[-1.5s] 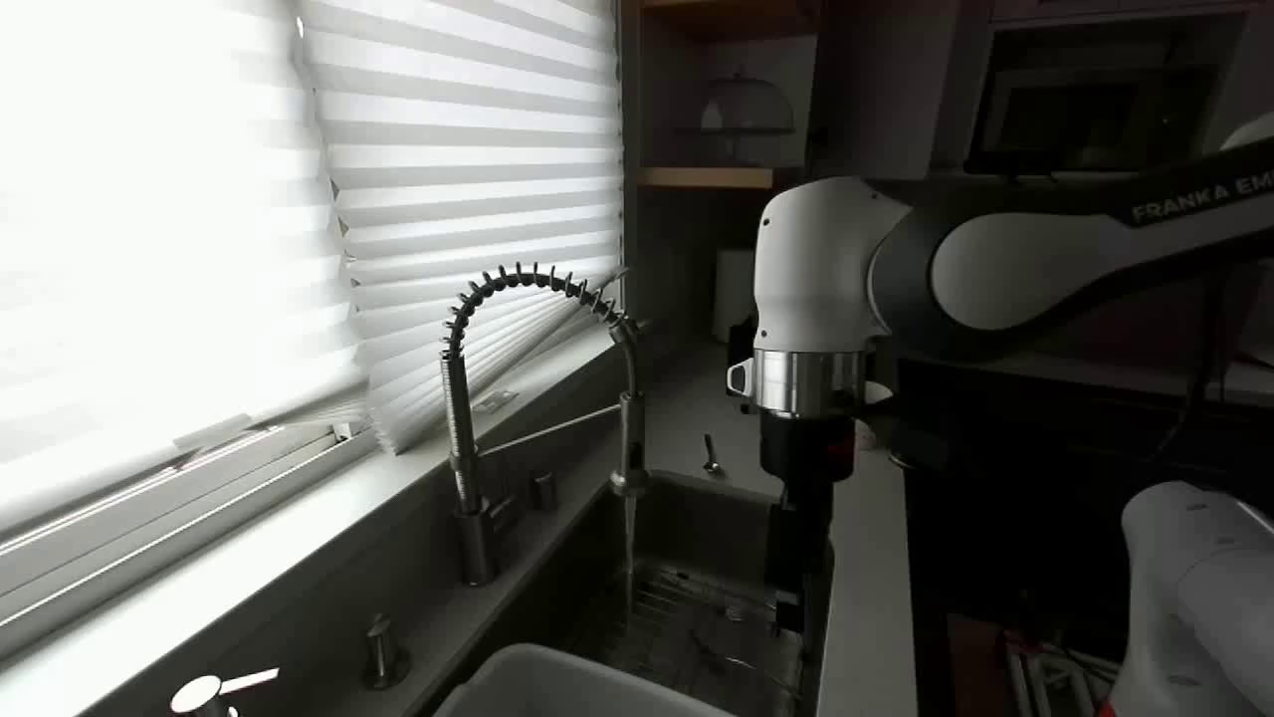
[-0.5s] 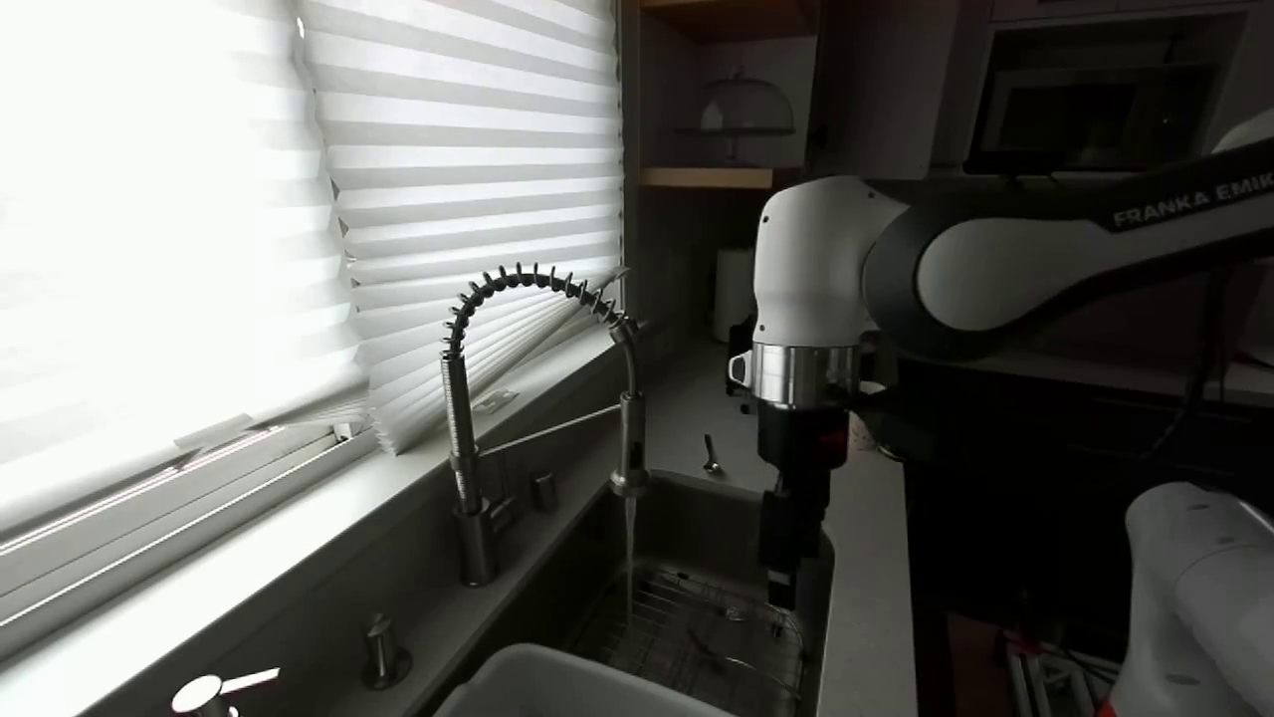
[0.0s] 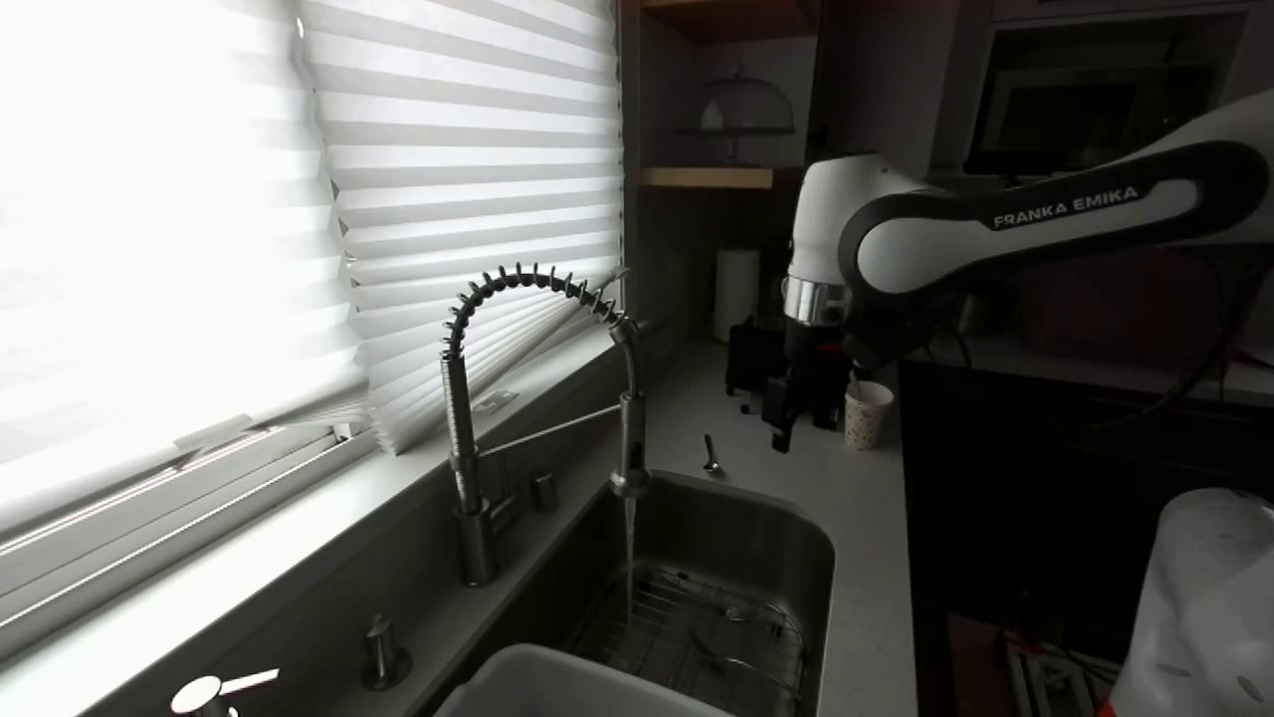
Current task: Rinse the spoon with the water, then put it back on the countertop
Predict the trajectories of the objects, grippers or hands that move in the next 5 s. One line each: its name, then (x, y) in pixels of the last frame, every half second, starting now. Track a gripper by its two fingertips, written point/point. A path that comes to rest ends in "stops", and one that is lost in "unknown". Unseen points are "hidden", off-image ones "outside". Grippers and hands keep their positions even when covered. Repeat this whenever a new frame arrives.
metal spoon: (711, 456) (711, 456) (711, 456) (711, 456) (711, 456) (711, 456) (711, 456) (711, 456) (709, 456) (695, 461) (676, 467)
gripper: (819, 428)/(782, 450) (821, 390)/(781, 407) (819, 388)/(780, 406) (795, 381)/(755, 392) (764, 400)/(723, 406) (747, 424)/(706, 430) (735, 438)/(694, 442) (720, 449)/(694, 451) (707, 452)/(703, 452) (703, 450)/(698, 450) (676, 454)/(671, 454)

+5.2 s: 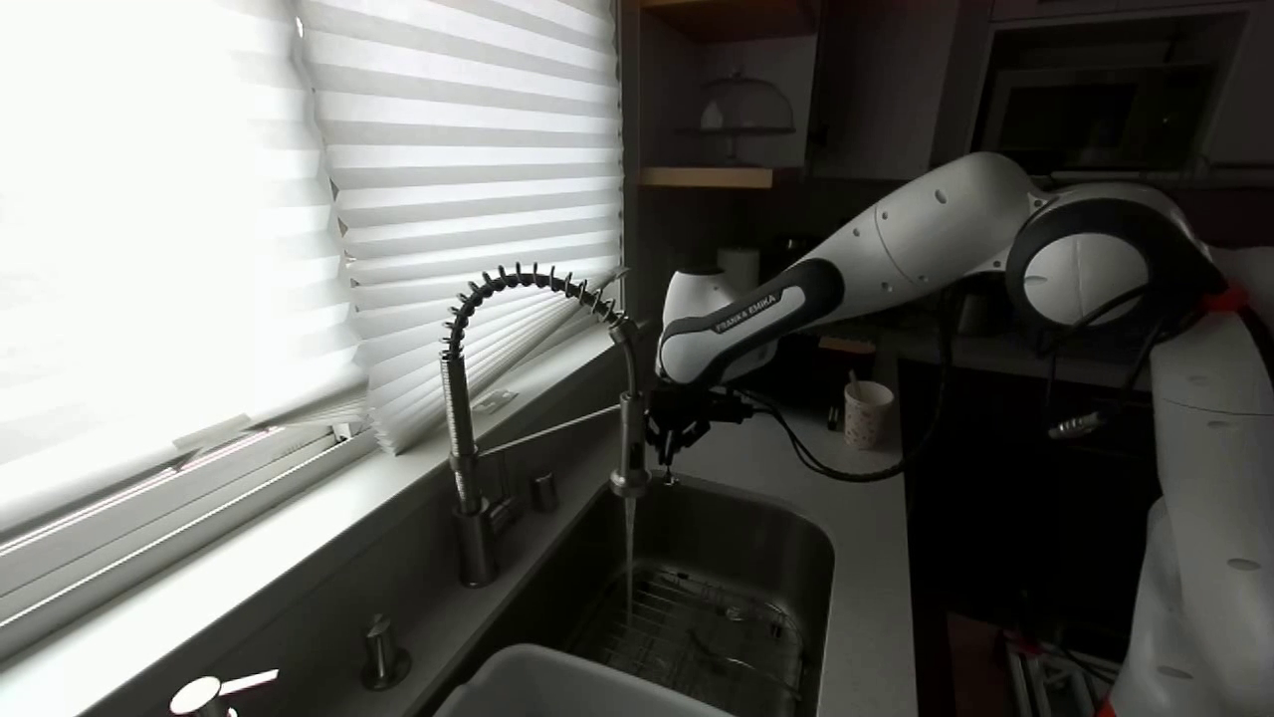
metal spoon: (669, 470) (658, 481) (648, 491) (637, 501) (630, 507) (625, 512) (626, 514) (627, 515) (636, 510) (652, 501) (672, 493)
gripper: (668, 463)/(663, 463) (661, 483)/(655, 483) (652, 492)/(646, 491) (633, 500)/(626, 498) (624, 507)/(618, 506) (622, 512)/(616, 510) (623, 514)/(617, 512) (623, 517)/(617, 515) (625, 516)/(619, 514) (648, 503)/(642, 502) (671, 489)/(665, 489)

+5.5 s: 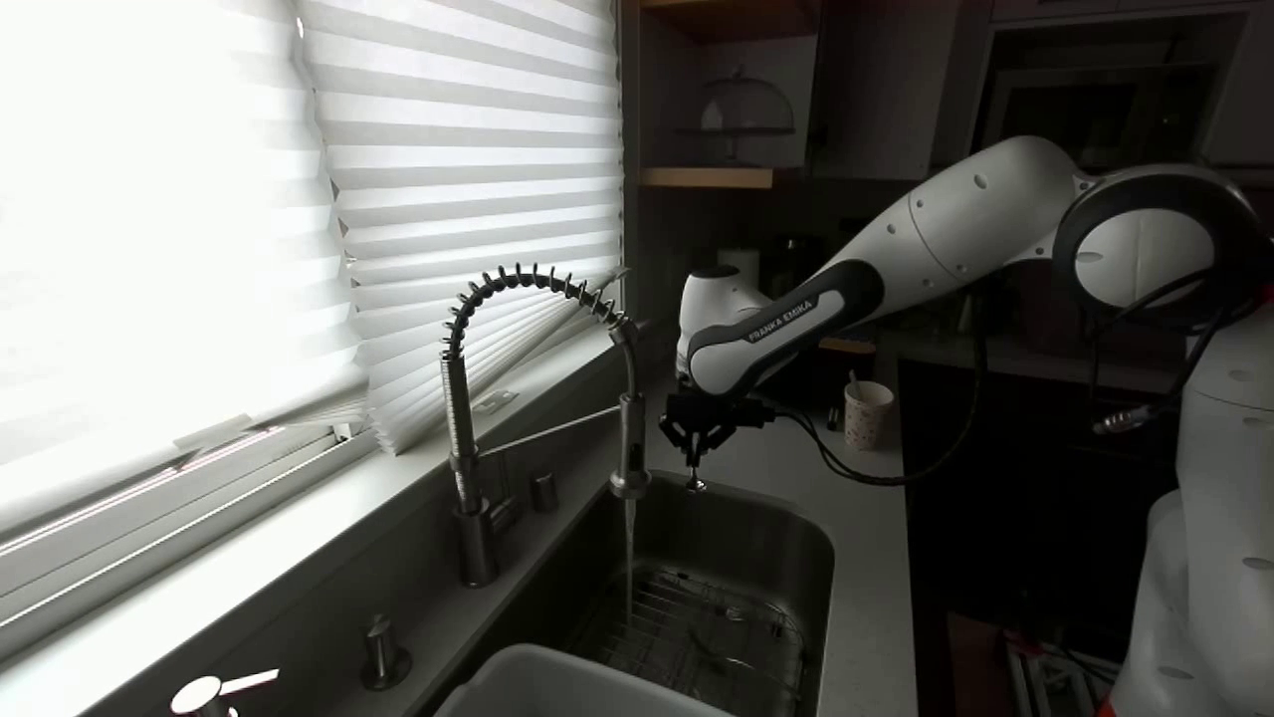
metal spoon: (695, 474) (713, 440) (719, 436) (719, 437) (718, 444) stops
gripper: (695, 463)/(690, 463) (716, 432)/(711, 431) (720, 428)/(715, 428) (721, 427)/(716, 427) (717, 438)/(712, 438) (715, 448)/(710, 448) (720, 442)/(698, 441) (736, 414)/(692, 413) (763, 383)/(714, 388) (771, 373)/(721, 384) (782, 368)/(731, 380)

